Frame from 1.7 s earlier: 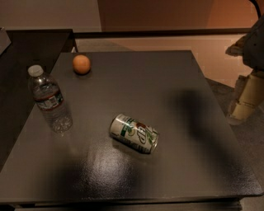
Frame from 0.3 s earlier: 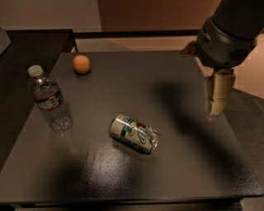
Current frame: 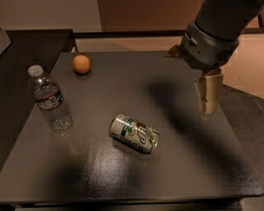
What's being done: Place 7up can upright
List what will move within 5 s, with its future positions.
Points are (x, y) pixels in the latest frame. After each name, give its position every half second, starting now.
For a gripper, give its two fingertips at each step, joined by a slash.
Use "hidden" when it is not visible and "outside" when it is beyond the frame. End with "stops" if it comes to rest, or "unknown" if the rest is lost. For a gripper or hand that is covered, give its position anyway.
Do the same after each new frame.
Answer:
robot gripper: (163, 57)/(205, 118) (145, 67)/(202, 117) (132, 75)/(198, 113) (123, 81)/(193, 109) (119, 81)/(190, 107) (115, 82)/(187, 105) (106, 96)/(179, 104) (95, 113)/(170, 103) (94, 131)/(166, 101) (107, 148)/(166, 105) (113, 157)/(165, 108)

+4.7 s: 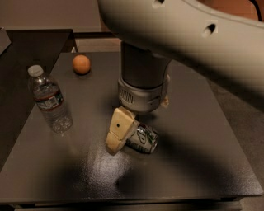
white and green 7up can: (134, 134) (134, 134) (134, 134) (134, 134) (134, 134) (130, 130) (126, 120) (124, 109) (128, 105) (133, 105) (133, 105)
robot gripper: (111, 154)/(166, 106) (115, 159)/(164, 109) (118, 163)/(163, 112) (121, 166)/(159, 116) (130, 157)/(147, 125) (125, 151)/(144, 121) (118, 140)/(143, 116) (112, 126)/(143, 110) (112, 118)/(146, 113) (113, 113)/(147, 119) (113, 110)/(147, 121)

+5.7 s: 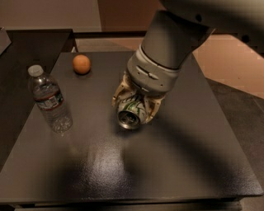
white and green 7up can: (134, 105) (139, 104) (143, 103) (145, 101) (143, 100) (141, 99) (143, 94) (145, 94) (144, 96) (143, 99) (142, 102)
robot gripper: (114, 106)/(146, 123) (119, 101)/(145, 122) (123, 96)/(143, 121) (126, 92)/(141, 120) (124, 89)/(139, 118) (123, 87)/(136, 116) (127, 81)/(134, 112) (134, 78)/(134, 109) (136, 80)/(131, 108) (136, 83)/(129, 109) (136, 85)/(128, 108)

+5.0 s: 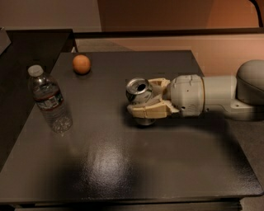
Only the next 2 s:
robot gripper: (136, 85)/(128, 108) (136, 88)/(128, 110) (137, 91)/(128, 110) (141, 90)/(130, 117) (146, 80)/(132, 136)

